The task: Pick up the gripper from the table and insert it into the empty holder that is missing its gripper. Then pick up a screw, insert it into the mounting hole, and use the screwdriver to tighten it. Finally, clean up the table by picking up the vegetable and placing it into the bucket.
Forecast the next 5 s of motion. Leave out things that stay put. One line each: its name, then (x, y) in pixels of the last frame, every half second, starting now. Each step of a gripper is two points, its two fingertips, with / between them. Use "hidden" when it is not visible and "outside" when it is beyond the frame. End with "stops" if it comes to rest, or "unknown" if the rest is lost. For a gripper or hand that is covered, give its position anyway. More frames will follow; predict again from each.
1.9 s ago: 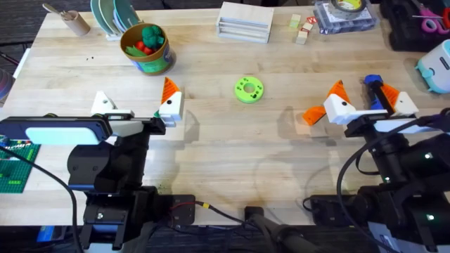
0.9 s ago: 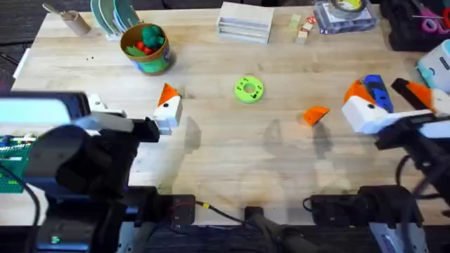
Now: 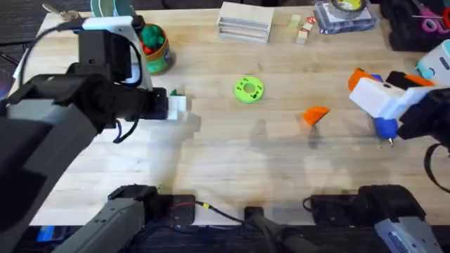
left gripper: (120, 100)/(176, 100) (118, 100)/(176, 102) (82, 81)/(164, 81) (88, 70)/(181, 77) (98, 76)/(187, 86) (122, 77)/(200, 95) (145, 77)/(214, 105) (151, 81)/(215, 106) (156, 84)/(217, 108) stops

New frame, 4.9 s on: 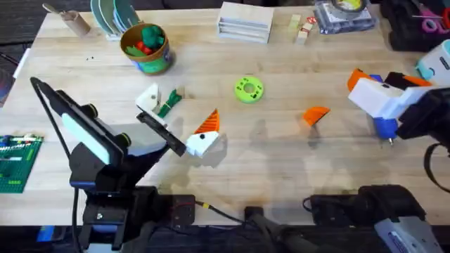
orange gripper finger: (316, 115) (316, 115) (316, 115) (316, 115) (316, 115) (316, 115) (316, 115) (315, 116) (320, 103) (326, 78) (334, 46)
left gripper: (157, 84)/(217, 108) (157, 84)/(217, 108) (178, 94)/(229, 133) (192, 102)/(237, 149) (195, 105)/(238, 151) stops
right gripper: (356, 68)/(388, 75) (356, 68)/(388, 75) (356, 68)/(388, 75) (353, 74)/(381, 79) (337, 92)/(360, 94) (314, 112)/(336, 111) (307, 118)/(326, 115) (309, 118)/(319, 117) (315, 104)/(321, 104) (323, 78)/(328, 80) (332, 45)/(337, 50)

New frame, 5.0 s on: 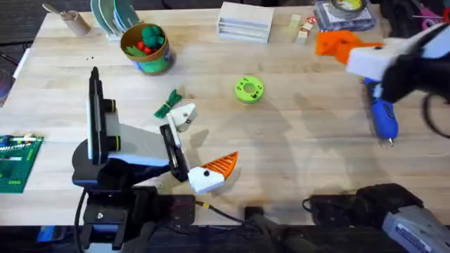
orange gripper finger: (334, 44) (266, 74) (227, 105) (213, 117) (207, 116) (203, 114) (193, 114) (186, 114) (186, 115) (193, 117) (198, 118)
left gripper: (195, 105)/(238, 151) (195, 106)/(238, 152) (196, 107)/(238, 153) (196, 107)/(238, 153) (195, 106)/(237, 151) (193, 104)/(236, 148) (189, 102)/(234, 143) (184, 99)/(231, 136) (185, 100)/(232, 137) (192, 103)/(236, 146) (194, 105)/(237, 151)
right gripper: (333, 43)/(337, 49) (262, 72)/(265, 79) (223, 103)/(227, 110) (210, 116)/(214, 122) (206, 114)/(210, 121) (201, 112)/(206, 121) (188, 113)/(198, 121) (179, 111)/(191, 119) (179, 112)/(191, 120) (185, 116)/(197, 123) (192, 98)/(204, 105)

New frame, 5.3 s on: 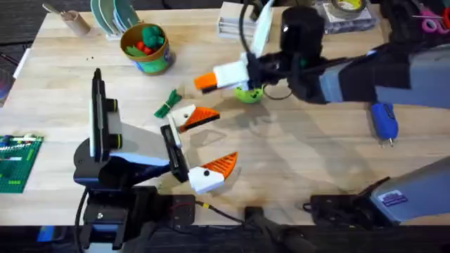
left gripper: (195, 106)/(238, 151) (195, 106)/(238, 152) (221, 116)/(238, 153) stops
right gripper: (195, 82)/(207, 89) (220, 43)/(231, 53) (255, 99)/(262, 98) (250, 100)/(256, 98) (249, 98)/(257, 95) (251, 97)/(257, 94) (252, 96)/(256, 93) (252, 95)/(256, 92) (248, 94)/(254, 91) stops

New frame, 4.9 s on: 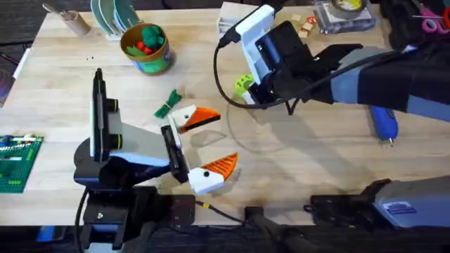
right gripper: (249, 96)/(254, 92) (247, 96)/(252, 92) (245, 96)/(250, 92) (245, 96)/(250, 91) (245, 96)/(250, 92) (246, 96)/(251, 92) (247, 96)/(252, 93) (249, 95)/(252, 93) (251, 93)/(254, 91) (253, 91)/(256, 89) (247, 82)/(250, 80)

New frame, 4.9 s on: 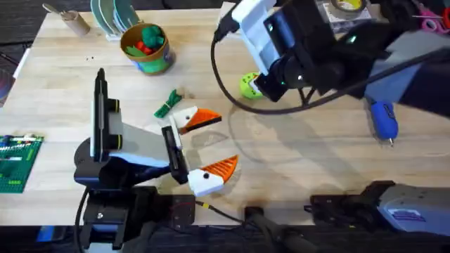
right gripper: (254, 85)/(257, 83) (221, 68)/(224, 67) (205, 92)/(208, 91) (190, 116)/(193, 115) (188, 117)/(191, 116) (187, 118)/(190, 117) (186, 117)/(189, 116) (186, 117)/(189, 116) (186, 120)/(191, 117) (177, 126)/(188, 119) (180, 93)/(192, 89)

